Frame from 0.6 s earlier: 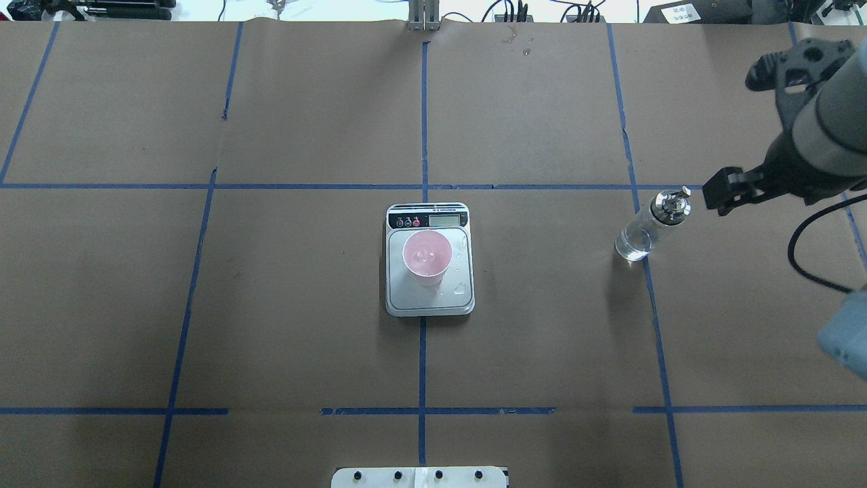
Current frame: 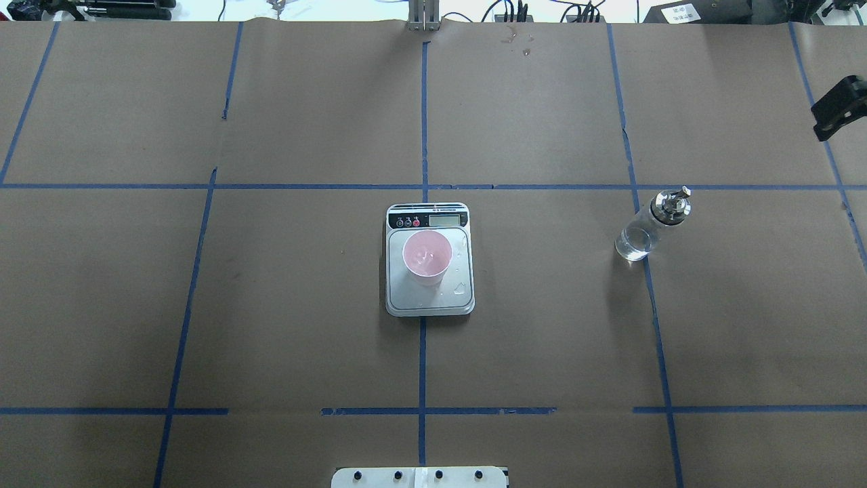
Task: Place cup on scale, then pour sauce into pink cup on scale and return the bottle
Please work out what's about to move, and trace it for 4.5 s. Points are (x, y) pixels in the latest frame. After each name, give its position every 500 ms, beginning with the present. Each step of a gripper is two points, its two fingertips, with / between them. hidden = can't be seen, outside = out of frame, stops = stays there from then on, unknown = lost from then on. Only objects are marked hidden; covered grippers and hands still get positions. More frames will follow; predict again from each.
robot's right gripper: (840, 128)/outside outside outside outside outside outside stops

